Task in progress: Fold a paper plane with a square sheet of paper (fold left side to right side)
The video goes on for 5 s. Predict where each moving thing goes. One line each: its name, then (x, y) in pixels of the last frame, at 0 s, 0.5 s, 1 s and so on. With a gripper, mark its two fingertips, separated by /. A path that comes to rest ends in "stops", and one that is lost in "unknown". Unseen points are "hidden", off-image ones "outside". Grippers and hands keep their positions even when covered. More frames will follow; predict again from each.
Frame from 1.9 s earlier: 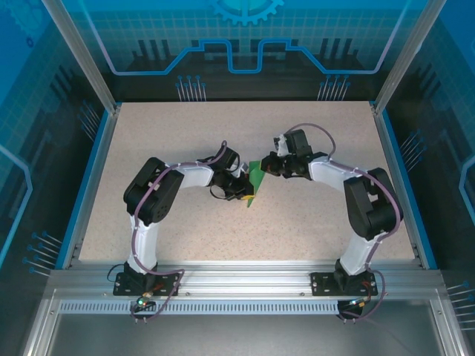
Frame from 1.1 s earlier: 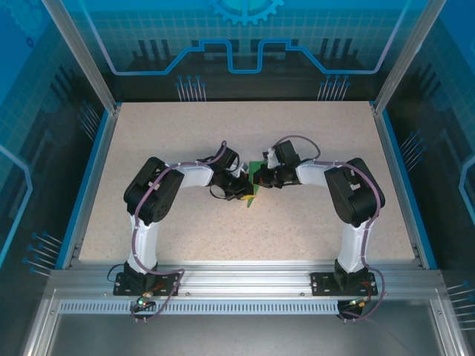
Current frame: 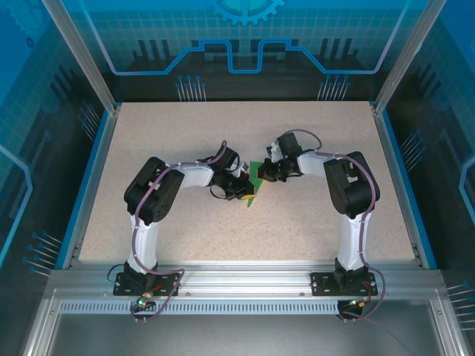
robot's left gripper: (254, 197)/(254, 197) (254, 197)/(254, 197) (254, 197)/(254, 197) (254, 197)/(254, 197) (255, 197)/(255, 197) (255, 197)/(255, 197) (257, 194)/(257, 194) (255, 200)/(255, 200) (255, 203)/(255, 203) (254, 204)/(255, 204) (251, 209)/(251, 208)
robot's right gripper: (258, 177)/(258, 177) (265, 168)/(265, 168) (270, 162)/(270, 162) (280, 151)/(280, 151) (263, 168)/(263, 168) (256, 180)/(256, 180) stops

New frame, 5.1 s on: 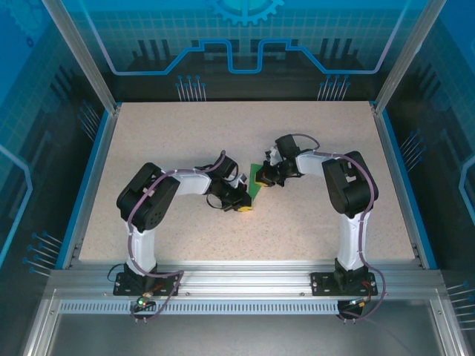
robot's left gripper: (251, 209)/(251, 209) (247, 214)/(247, 214) (256, 198)/(256, 198) (251, 208)/(251, 207) (242, 209)/(243, 209) (220, 183)/(236, 180) (212, 179)/(230, 176) (210, 180)/(229, 177) (201, 173)/(223, 169) (197, 170)/(220, 166) (197, 170)/(221, 166)
robot's right gripper: (256, 183)/(256, 183) (256, 183)/(256, 183) (256, 183)/(256, 183) (256, 183)/(256, 183) (256, 174)/(259, 175) (253, 167)/(269, 172) (254, 179)/(266, 183) (263, 183)/(265, 184) (257, 177)/(257, 177) (259, 191)/(259, 191) (270, 193)/(272, 193)

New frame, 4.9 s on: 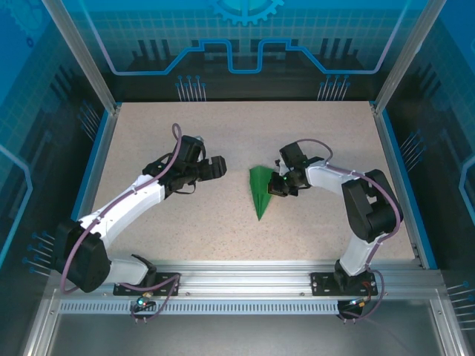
green paper plane: (261, 188) (263, 188) (263, 189) (262, 186) (263, 172) (266, 160) (266, 164) stops
robot's left gripper: (197, 170)/(221, 166) (197, 170)/(221, 166) (197, 171)/(221, 166) (197, 171)/(221, 166) (196, 172)/(221, 167) (195, 173)/(220, 168) (195, 173)/(220, 168) (189, 170)/(213, 163) (164, 162)/(187, 152) (140, 174)/(167, 165) (148, 174)/(174, 173)
robot's right gripper: (270, 193)/(270, 193) (268, 184)/(280, 185) (258, 201)/(270, 201) (258, 203)/(264, 203) (257, 180)/(259, 180) (264, 175)/(266, 175) (264, 176)/(267, 176) (265, 170)/(277, 170) (304, 155)/(334, 157) (321, 183)/(348, 185) (312, 170)/(337, 169)

